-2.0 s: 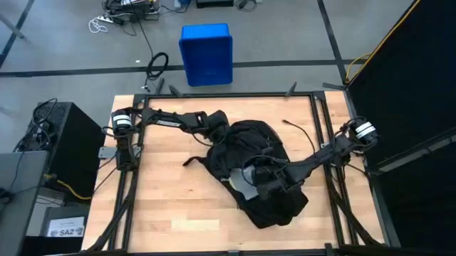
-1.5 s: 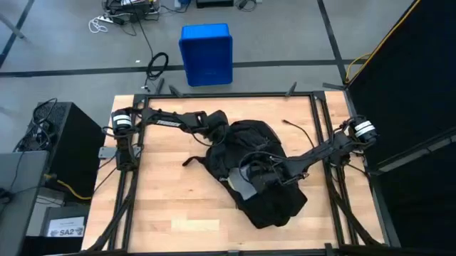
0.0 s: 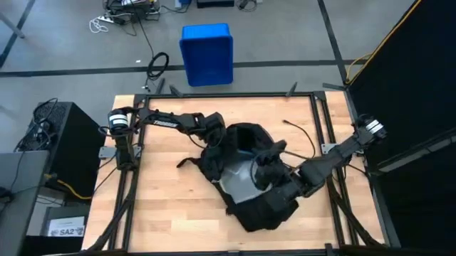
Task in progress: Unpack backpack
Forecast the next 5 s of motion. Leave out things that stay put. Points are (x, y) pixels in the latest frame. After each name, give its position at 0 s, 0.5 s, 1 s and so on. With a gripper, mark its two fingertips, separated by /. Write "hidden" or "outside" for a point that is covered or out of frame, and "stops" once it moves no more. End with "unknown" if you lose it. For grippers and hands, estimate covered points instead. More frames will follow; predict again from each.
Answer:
black backpack: (249, 176) (248, 180) (247, 182) (247, 184) (247, 175) (247, 167) (246, 165) (244, 163) (243, 162) stops
clear zip pouch with yellow trim: (242, 176) (242, 179) (241, 182) (240, 184) (241, 175) (241, 168) stops
left gripper: (214, 156)/(217, 156) (215, 159)/(218, 158) (215, 159)/(218, 159) (216, 159)/(219, 159) (219, 151)/(222, 150) (220, 147)/(224, 145) (219, 152)/(224, 148) (217, 157)/(224, 150) (220, 166)/(226, 157) (228, 178)/(232, 170) (237, 190)/(238, 183)
right gripper: (259, 161)/(261, 159) (261, 168)/(261, 166) (262, 172)/(261, 169) (262, 175)/(261, 172) (256, 175)/(257, 170) (250, 175)/(251, 168) (247, 176)/(246, 166) (243, 178)/(242, 164) (242, 178)/(242, 164) (246, 178)/(252, 168) (249, 178)/(261, 171)

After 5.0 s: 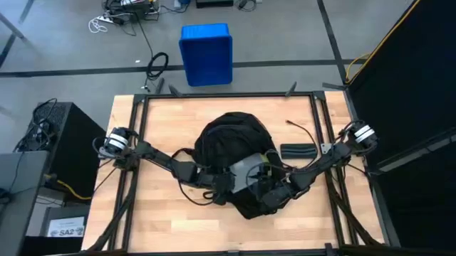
black backpack: (241, 162) (240, 166) (244, 166) (249, 164) (255, 163) (255, 161) (250, 159) (242, 159) (235, 158) stops
clear zip pouch with yellow trim: (243, 166) (243, 169) (246, 169) (249, 168) (254, 168) (255, 166) (251, 164) (244, 163) (239, 162) stops
left gripper: (237, 190)/(238, 183) (236, 193)/(237, 188) (237, 193)/(238, 189) (238, 189)/(239, 186) (241, 186)/(242, 184) (241, 186)/(242, 184) (240, 188)/(240, 186) (239, 190)/(240, 187) (238, 190)/(238, 188) (236, 183)/(236, 180) (235, 179)/(235, 177)
right gripper: (249, 178)/(261, 171) (250, 182)/(262, 174) (251, 183)/(262, 176) (251, 182)/(260, 176) (253, 182)/(261, 177) (250, 182)/(258, 176) (248, 178)/(255, 172) (246, 173)/(255, 167) (245, 168)/(253, 162) (242, 169)/(250, 163) (241, 169)/(248, 163)

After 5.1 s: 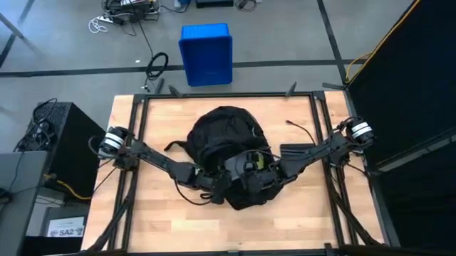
left gripper: (235, 179)/(235, 176) (236, 178)/(236, 175) (237, 177)/(237, 174) (237, 176)/(237, 174) (237, 176)/(237, 174) (238, 177)/(238, 174) (239, 177)/(239, 174) (239, 178)/(238, 174) (239, 179)/(237, 174) (233, 177)/(230, 171) (227, 175)/(223, 167)
right gripper: (241, 169)/(248, 163) (239, 169)/(246, 163) (237, 169)/(245, 164) (236, 169)/(244, 164) (235, 169)/(243, 164) (237, 170)/(243, 166) (238, 170)/(243, 167) (238, 172)/(242, 168) (237, 173)/(241, 169) (239, 172)/(243, 169) (242, 172)/(245, 169)

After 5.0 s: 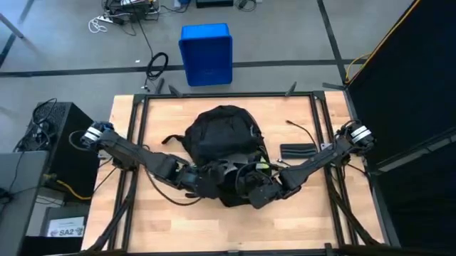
left gripper: (227, 175)/(223, 167) (222, 177)/(218, 169) (217, 179)/(213, 171) (214, 180)/(210, 173) (216, 178)/(213, 172) (218, 175)/(217, 171) (220, 173)/(219, 170) (220, 173)/(219, 170) (220, 173)/(219, 170) (222, 167)/(221, 164) (223, 159)/(222, 157)
right gripper: (242, 172)/(245, 169) (242, 172)/(245, 169) (242, 171)/(246, 168) (243, 171)/(247, 168) (247, 174)/(252, 171) (252, 176)/(257, 173) (255, 177)/(262, 174) (258, 171)/(266, 166) (257, 165)/(260, 163) (256, 163)/(258, 161) (255, 161)/(257, 159)

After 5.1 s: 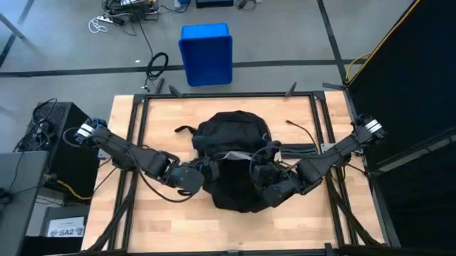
black backpack: (234, 160) (235, 160) (235, 160) (234, 158) (232, 156) (229, 152) (225, 145) (222, 142) stops
clear zip pouch with yellow trim: (235, 158) (234, 160) (232, 164) (228, 176) (224, 188) (223, 196) (225, 196) (227, 194) (228, 191) (229, 189) (231, 188)
left gripper: (224, 158)/(222, 155) (222, 157)/(220, 154) (219, 159)/(217, 156) (211, 173)/(210, 170) (204, 186)/(203, 183) (204, 197)/(203, 195) (214, 205)/(214, 203) (221, 203)/(221, 201) (227, 195)/(227, 192) (232, 189)/(232, 186) (233, 186)/(233, 184)
right gripper: (255, 161)/(257, 159) (253, 157)/(254, 155) (251, 158)/(252, 155) (250, 177)/(250, 174) (249, 196)/(248, 193) (247, 198)/(246, 195) (245, 175)/(244, 172) (245, 168)/(243, 160) (241, 187)/(239, 174) (237, 197)/(235, 182) (242, 199)/(241, 191)

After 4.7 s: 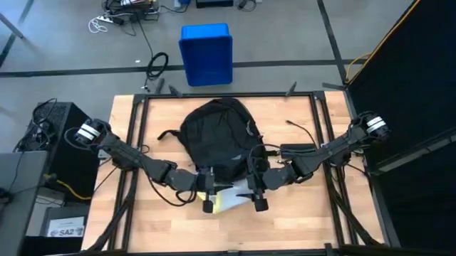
black backpack: (222, 142) (222, 142) (223, 142) (224, 142) (224, 141) (225, 140) (223, 136) (217, 133) (207, 137) (201, 141) (201, 141)
clear zip pouch with yellow trim: (229, 188) (232, 188) (242, 188) (242, 187) (243, 186) (244, 185) (251, 192) (257, 199) stops
left gripper: (233, 187)/(233, 185) (232, 185)/(232, 183) (231, 183)/(230, 177) (230, 179)/(230, 174) (230, 174)/(229, 170) (229, 170)/(229, 167) (227, 165)/(227, 162) (222, 162)/(221, 159) (209, 168)/(206, 163) (203, 173)/(198, 165) (217, 177)/(214, 168)
right gripper: (236, 196)/(234, 181) (246, 201)/(245, 198) (265, 194)/(266, 191) (265, 193)/(266, 190) (265, 192)/(265, 189) (264, 191)/(265, 188) (272, 192)/(273, 189) (278, 190)/(280, 187) (276, 185)/(278, 182) (275, 181)/(276, 178) (274, 181)/(276, 178)

